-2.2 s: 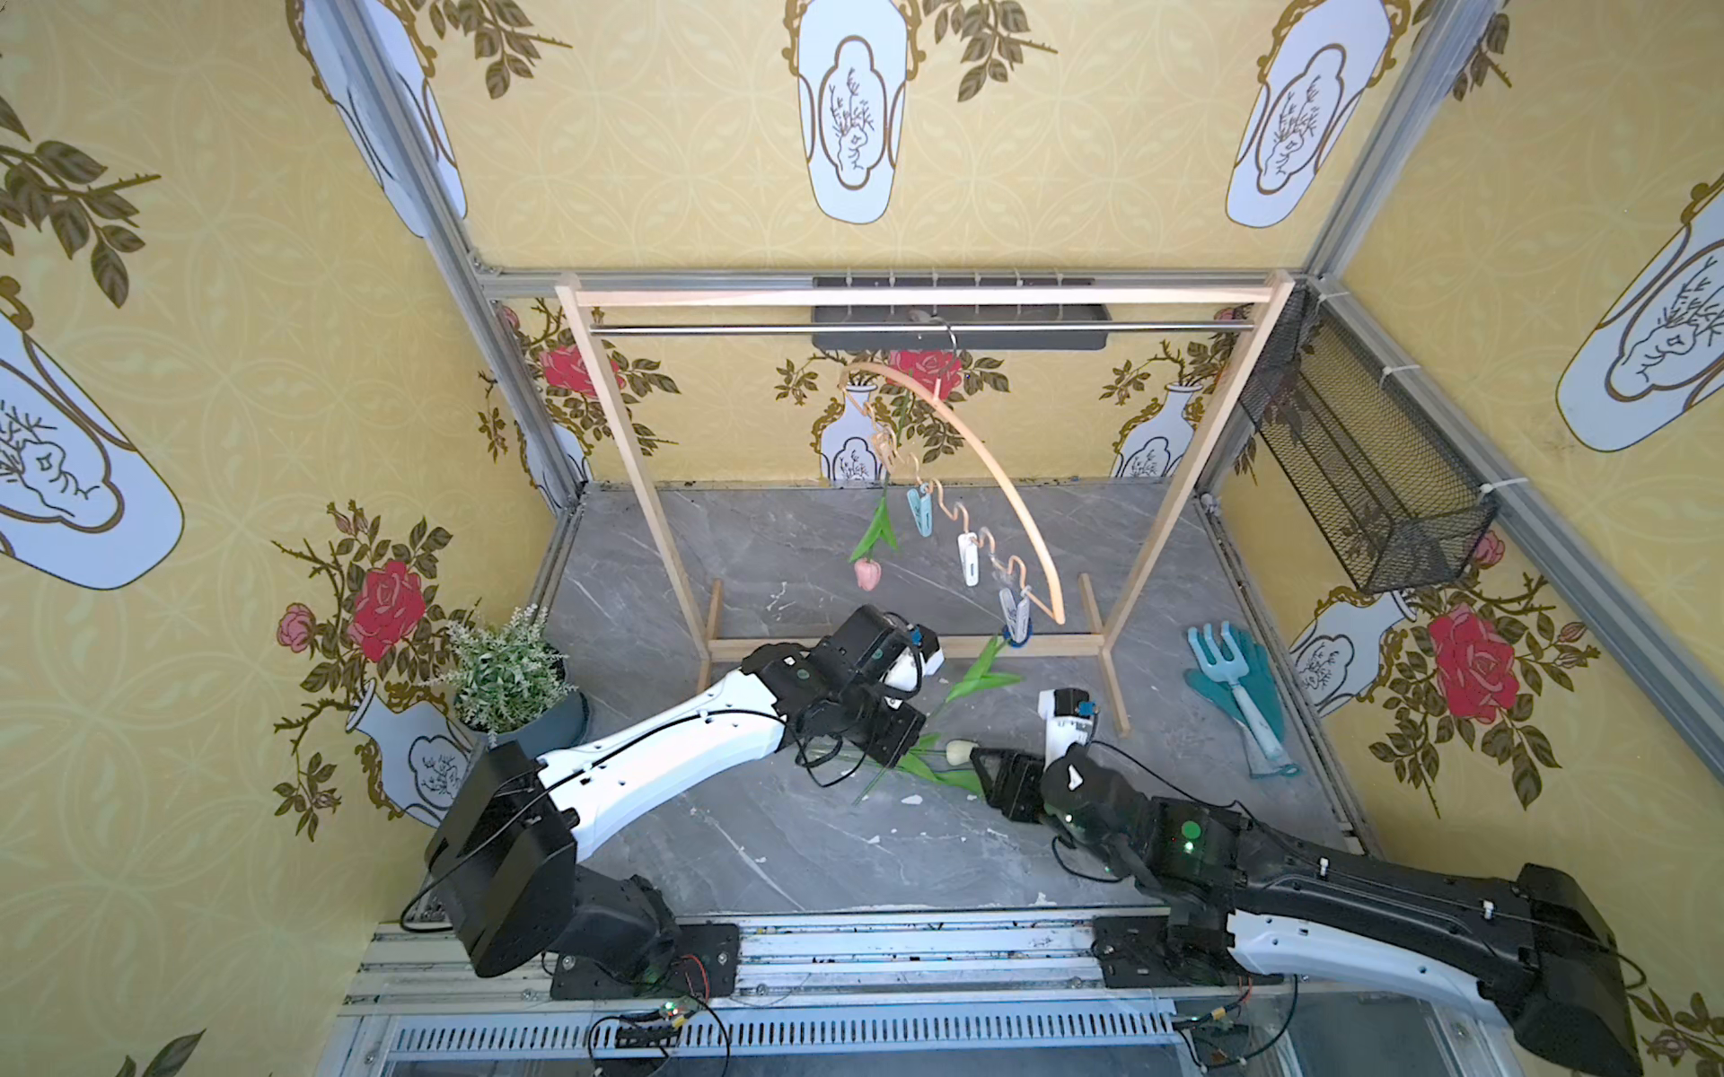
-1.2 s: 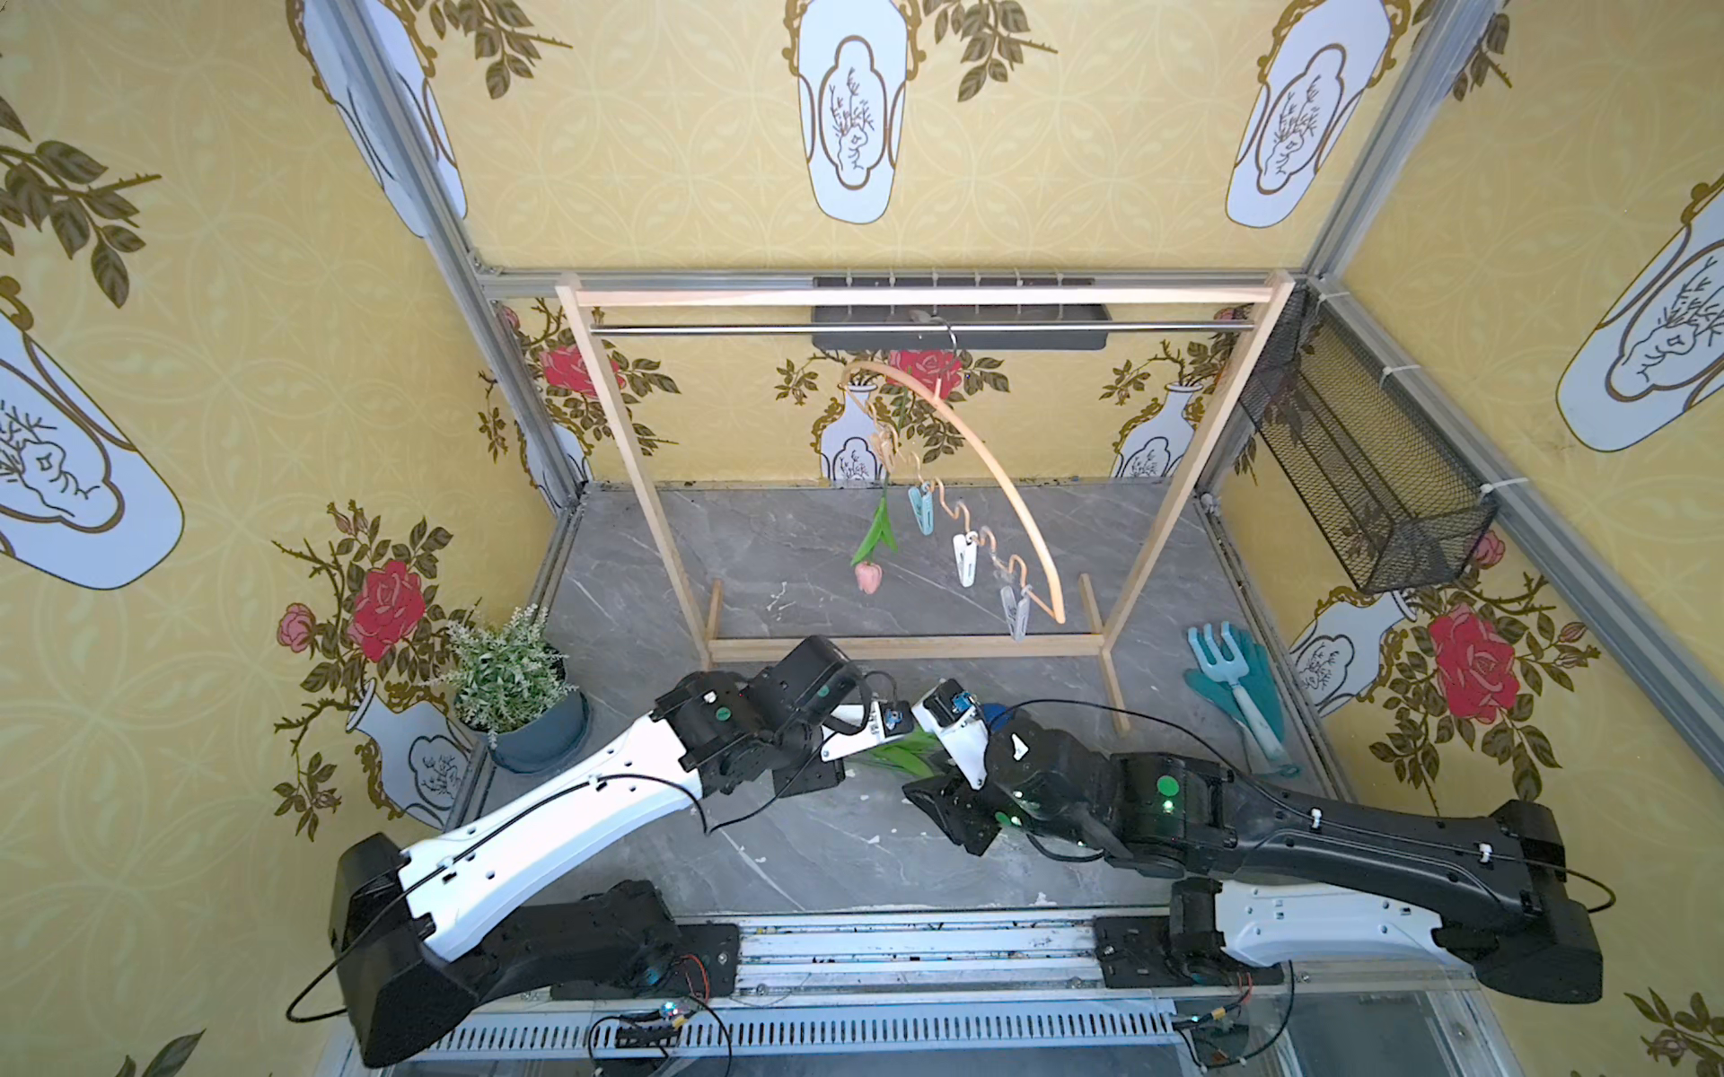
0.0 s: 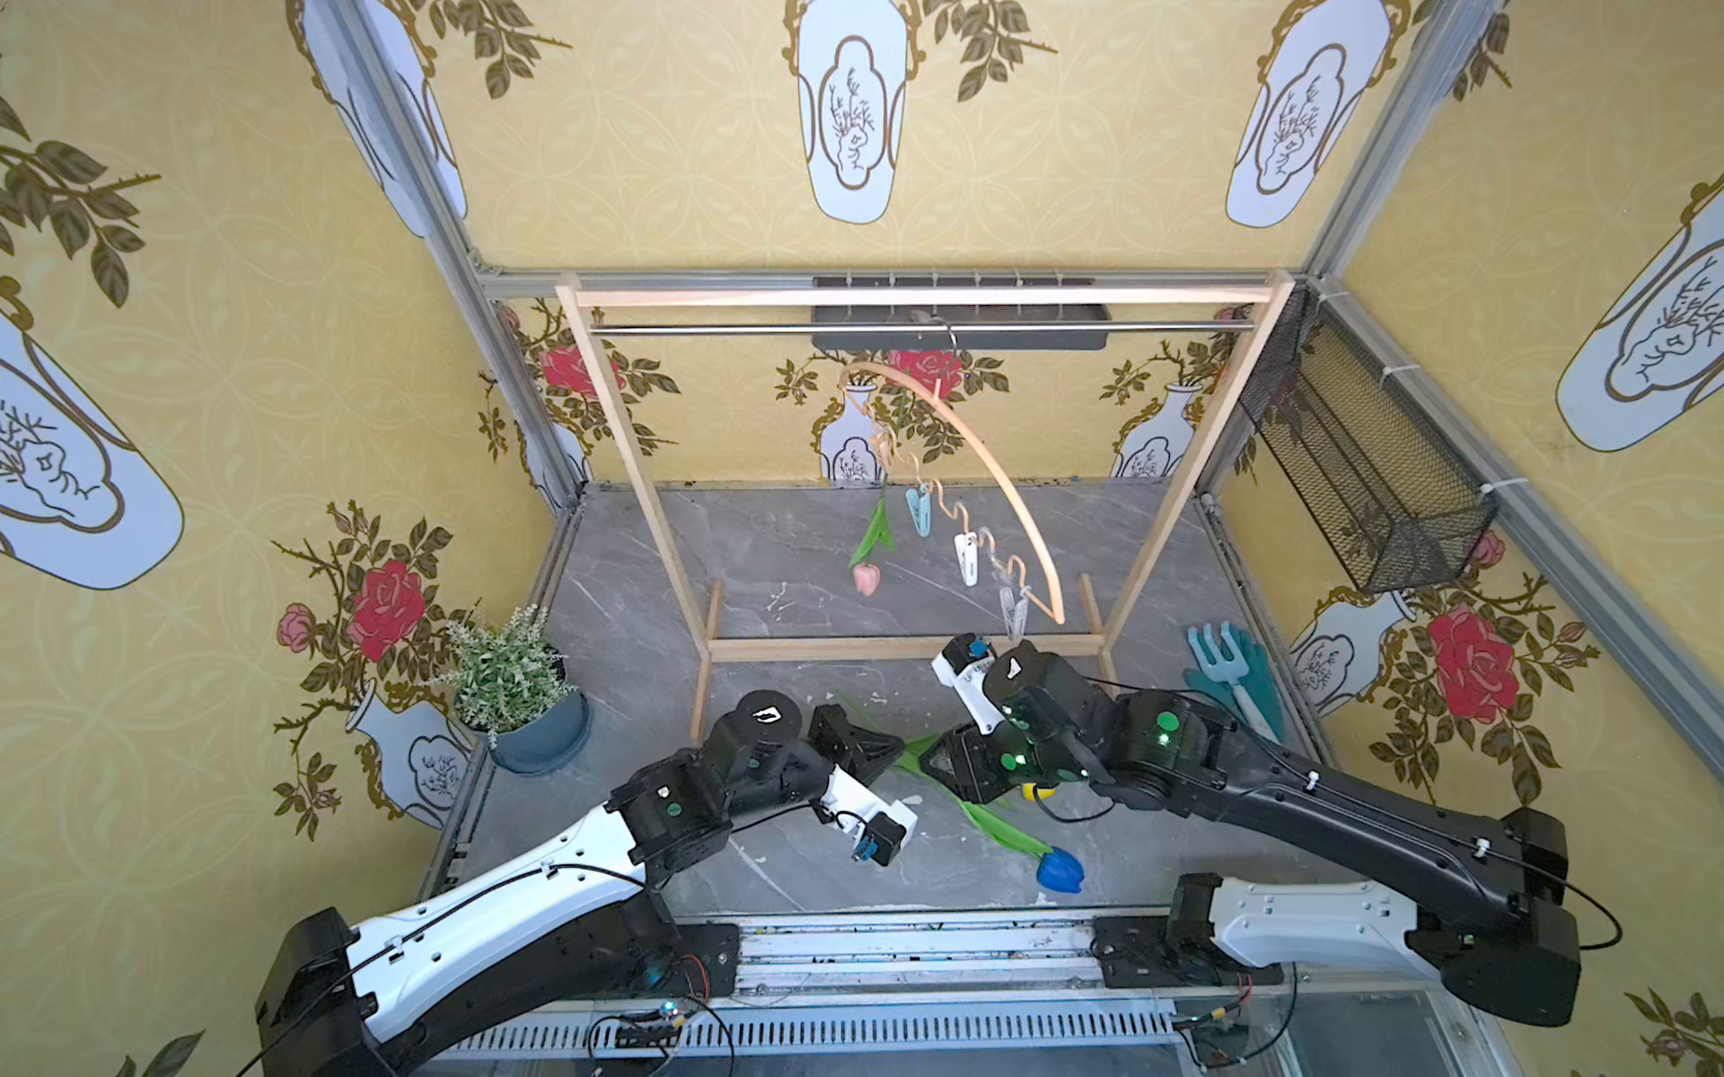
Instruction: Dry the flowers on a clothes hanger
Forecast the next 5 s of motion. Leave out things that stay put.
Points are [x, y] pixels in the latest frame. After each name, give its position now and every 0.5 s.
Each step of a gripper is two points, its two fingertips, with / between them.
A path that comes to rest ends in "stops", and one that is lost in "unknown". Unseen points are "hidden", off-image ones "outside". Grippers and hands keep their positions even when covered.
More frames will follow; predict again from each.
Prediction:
blue tulip: [991, 819] [984, 831] [990, 832] [1023, 805] [1050, 770] [1050, 723] [1029, 682] [1011, 656] [1001, 638] [993, 630] [986, 626]
left gripper: [902, 743]/[900, 751] [902, 743]/[900, 751] [893, 640]/[862, 674] [855, 570]/[837, 619] [832, 532]/[824, 582] [845, 528]/[834, 568] [880, 525]/[862, 562] [913, 524]/[887, 552] [929, 517]/[902, 538] [932, 508]/[910, 528] [931, 505]/[914, 523]
right gripper: [919, 759]/[948, 789] [918, 771]/[929, 782] [940, 770]/[945, 778] [991, 737]/[995, 750] [1034, 700]/[1036, 716] [1040, 657]/[1044, 671] [1018, 617]/[1023, 628] [992, 589]/[997, 600] [978, 572]/[983, 582] [970, 567]/[975, 575] [961, 565]/[966, 574]

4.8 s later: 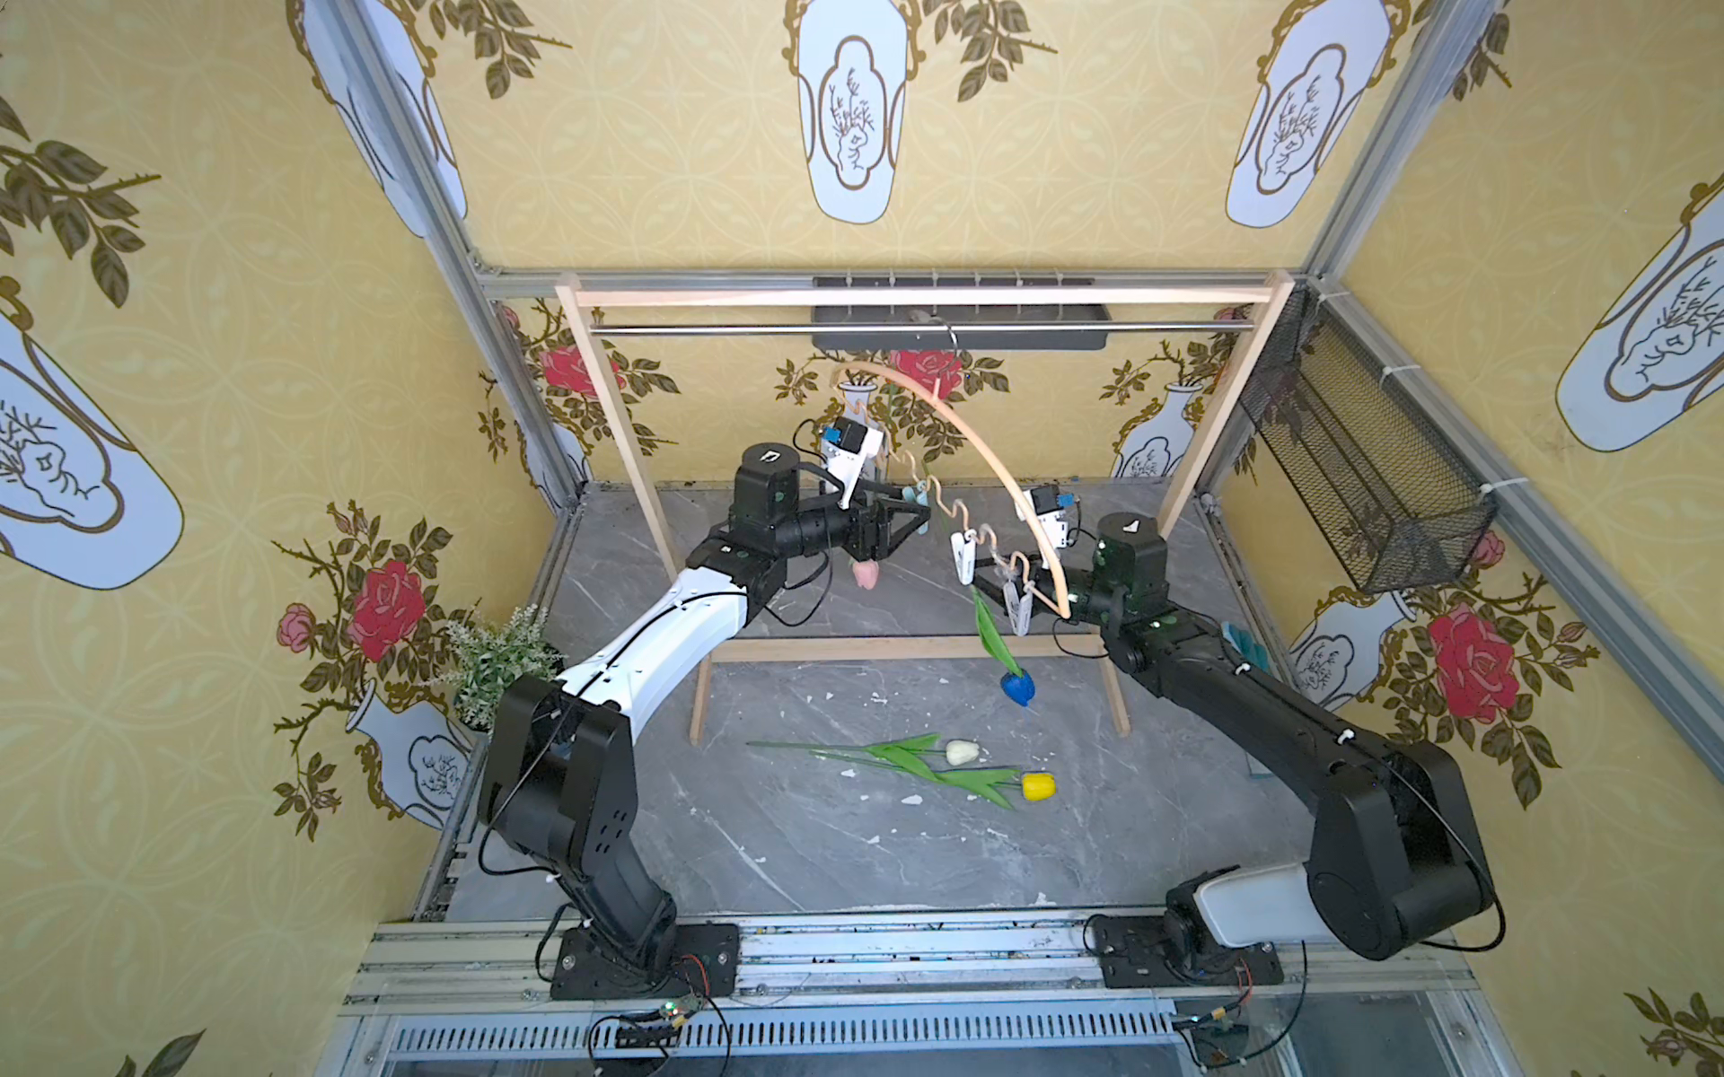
blue tulip: [989, 627] [983, 625] [983, 625] [983, 625] [978, 638] [944, 626] [939, 618] [935, 611] [935, 608] [933, 604] [922, 594]
right gripper: [964, 565]/[970, 574] [956, 565]/[962, 574] [954, 565]/[959, 574] [948, 565]/[954, 574] [956, 576]/[962, 584] [922, 558]/[925, 569] [925, 550]/[928, 561] [919, 544]/[921, 554] [919, 543]/[921, 551] [920, 539]/[923, 551] [926, 542]/[934, 561]

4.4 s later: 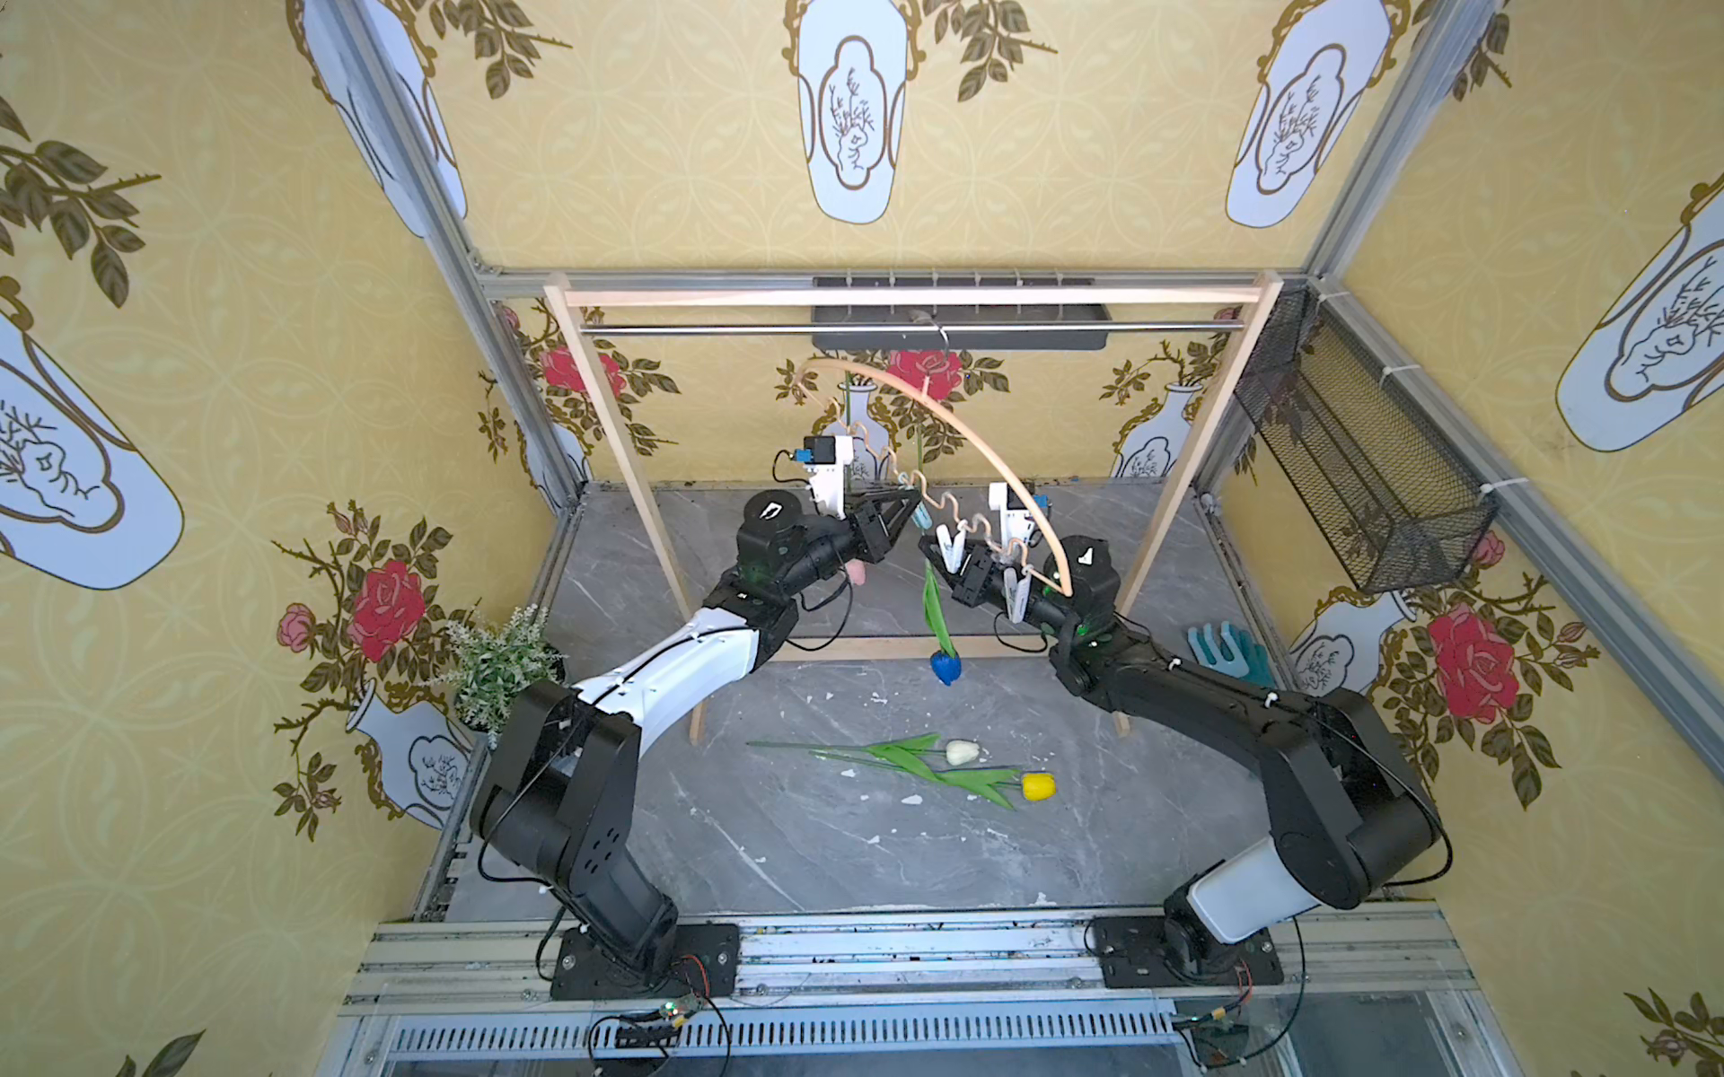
blue tulip: [935, 606] [924, 596] [913, 586] [902, 576] [900, 561] [910, 568] [913, 565] [918, 561] [910, 549] [934, 542] [935, 534]
peach clothes hanger with pegs: [954, 463] [960, 467] [966, 470] [973, 474] [957, 474] [964, 477] [940, 479] [936, 484] [926, 485] stops
pink tulip: [857, 525] [855, 533] [853, 541] [851, 549] [859, 526] [881, 536] [892, 522] [896, 527] [899, 521] [926, 522] [937, 521]
white clothes peg: [951, 549] [960, 550] [969, 551] [978, 552] [959, 558] [970, 563] [940, 557] [933, 571] [921, 567] [916, 570] [903, 556]
left gripper: [921, 490]/[916, 501] [918, 505]/[910, 521] [914, 521]/[903, 540] [910, 536]/[897, 560] [853, 570]/[843, 606] [797, 641]/[792, 681] [770, 695]/[776, 730] [795, 706]/[789, 743] stops
right gripper: [919, 538]/[921, 549] [925, 541]/[932, 559] [931, 544]/[943, 569] [937, 547]/[954, 579] [991, 629]/[1011, 665] [975, 730]/[1002, 767] [927, 781]/[956, 813] [929, 770]/[954, 802] [903, 759]/[928, 791] [867, 748]/[891, 778] [872, 735]/[885, 752]

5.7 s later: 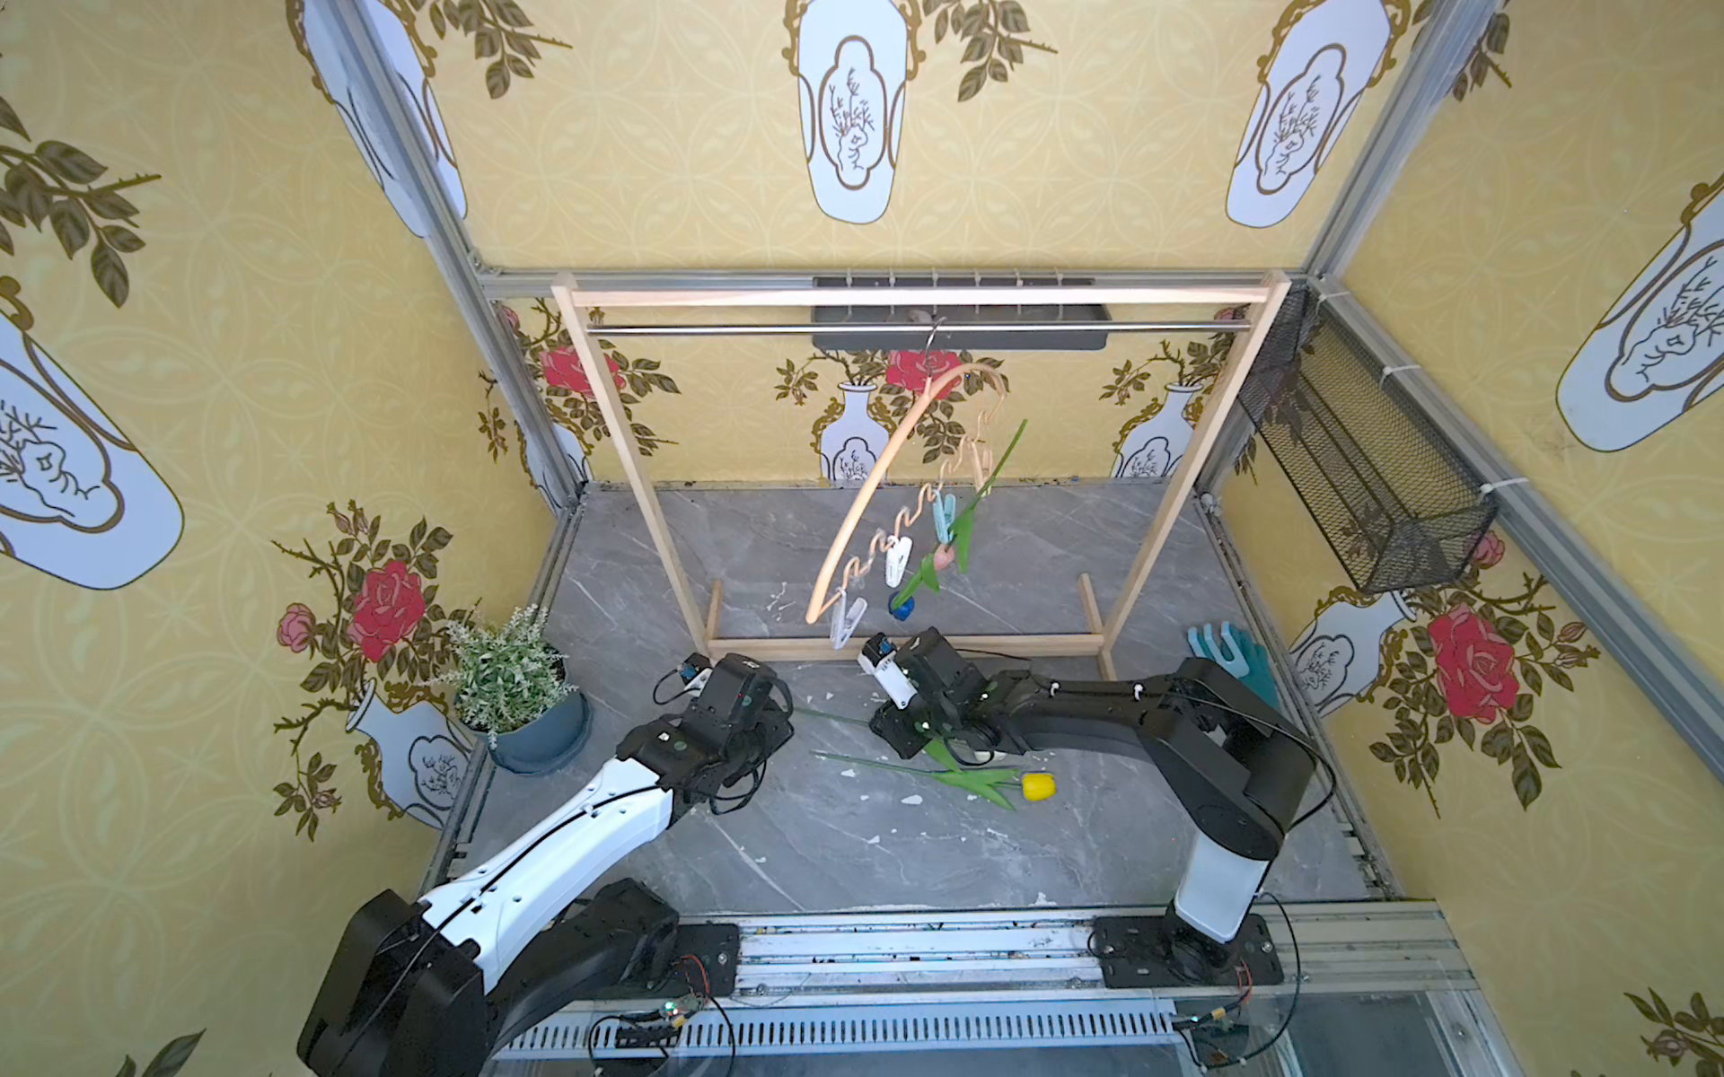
white tulip: [913, 735] [912, 739] [909, 747] [904, 745] [892, 743] [881, 749] [877, 753] [873, 757] [879, 760] [885, 764] [910, 755]
yellow tulip: [964, 778] [961, 785] [941, 814] [921, 841] stops
left gripper: [789, 708]/[781, 749] [786, 709]/[781, 749] [788, 710]/[781, 747] [797, 704]/[789, 739] [814, 695]/[805, 726] [827, 689]/[816, 716] [838, 685]/[831, 703] [849, 681]/[846, 689] [858, 682]/[856, 691] [868, 684]/[865, 692] [840, 657]/[835, 675]
right gripper: [870, 722]/[878, 730] [872, 720]/[879, 728] [865, 723]/[873, 731] [854, 719]/[863, 727] [839, 709]/[847, 717] [830, 705]/[838, 714] [849, 693]/[857, 705] [867, 681]/[875, 697] [865, 691]/[873, 705] [862, 701]/[871, 712] [887, 696]/[894, 704]

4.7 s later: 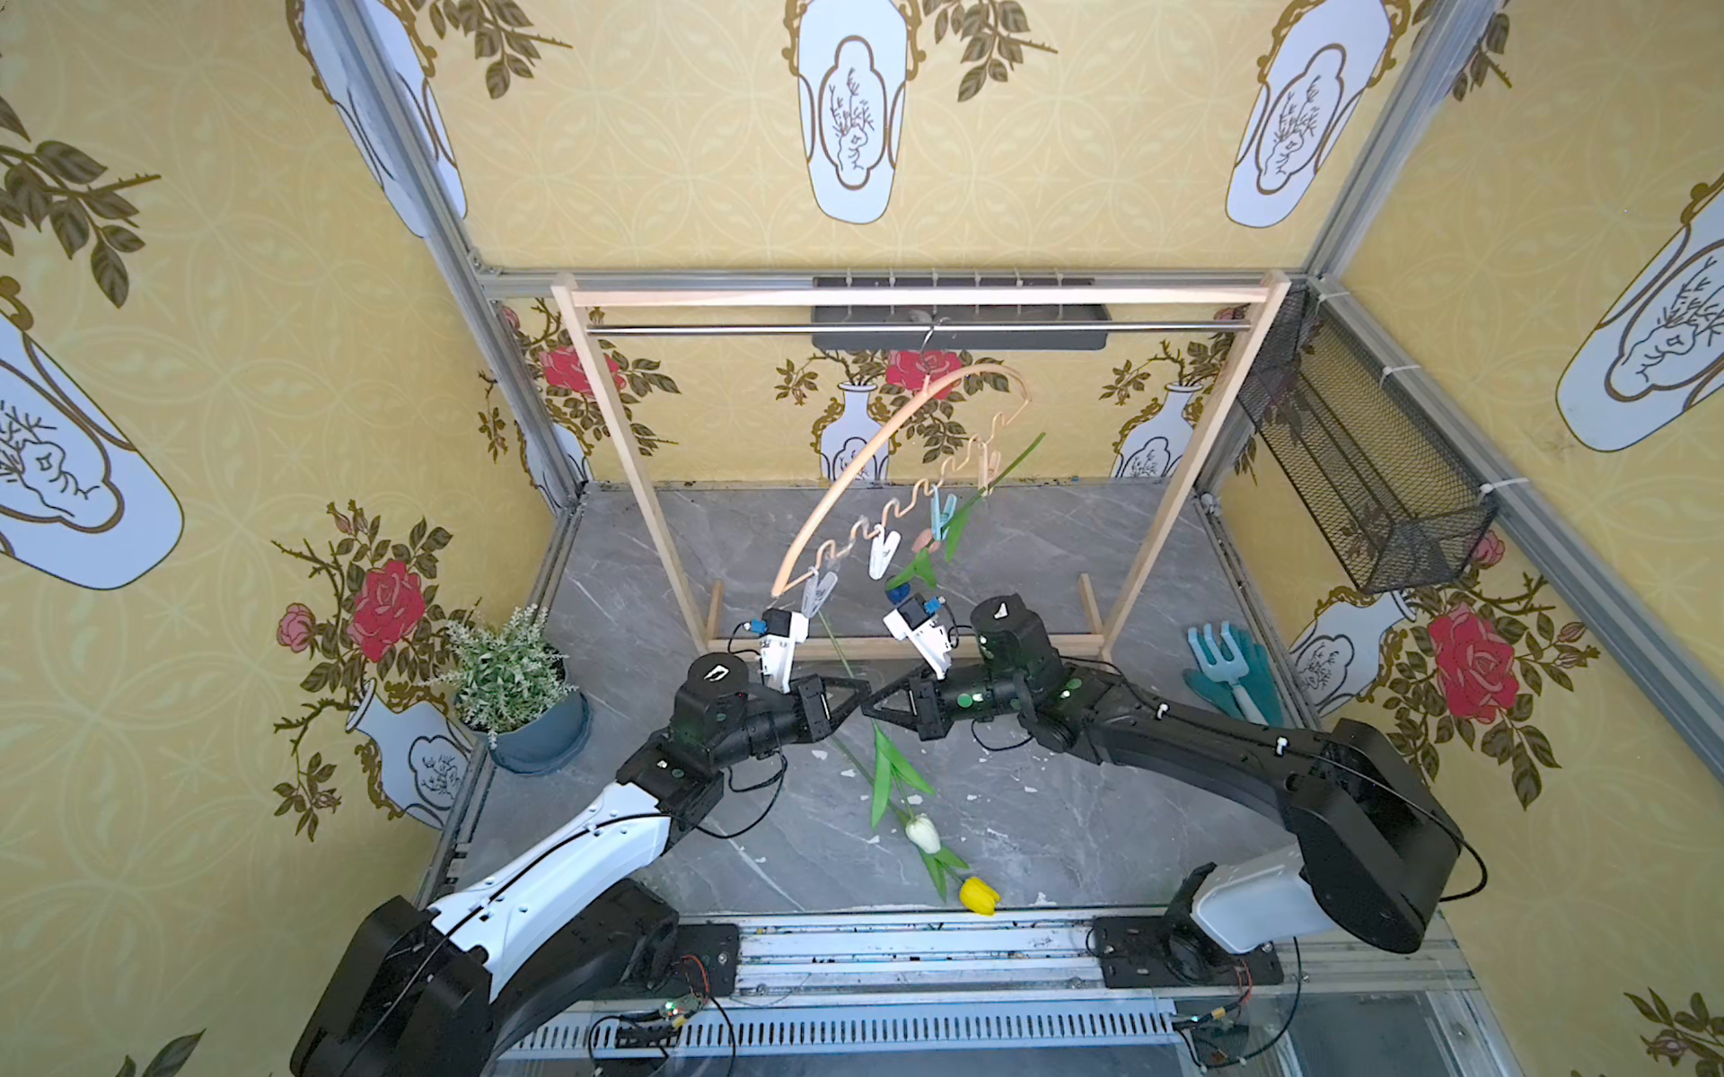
blue tulip: [940, 541] [937, 540] [935, 539] [937, 543] [934, 547] [921, 551] [913, 560] stops
white tulip: [886, 765] [925, 748] [958, 733] [966, 725] [970, 709] [973, 682] [969, 666] [964, 661] stops
peach clothes hanger with pegs: [905, 468] [904, 470] [903, 472] [904, 473] [910, 479] [924, 484] [943, 483] stops
pink tulip: [951, 512] [948, 513] [945, 515] [945, 516] [934, 517] [912, 517] [888, 523] stops
white clothes peg: [884, 552] [884, 553] [884, 555] [888, 555] [897, 556] [915, 562] [942, 564] stops
left gripper: [870, 684]/[867, 692] [819, 639]/[814, 664] [783, 598]/[774, 637] [807, 571]/[791, 617] [839, 565]/[817, 609] [878, 581]/[849, 620] [912, 586]/[881, 619] [938, 575]/[907, 601] [950, 565]/[920, 588] [954, 560]/[926, 581] [958, 554]/[932, 574]
right gripper: [859, 705]/[867, 714] [906, 689]/[912, 697] [945, 674]/[950, 683] [955, 668]/[960, 676] [962, 652]/[968, 660] [969, 623]/[975, 632] [964, 604]/[970, 613] [957, 600]/[963, 609] stops

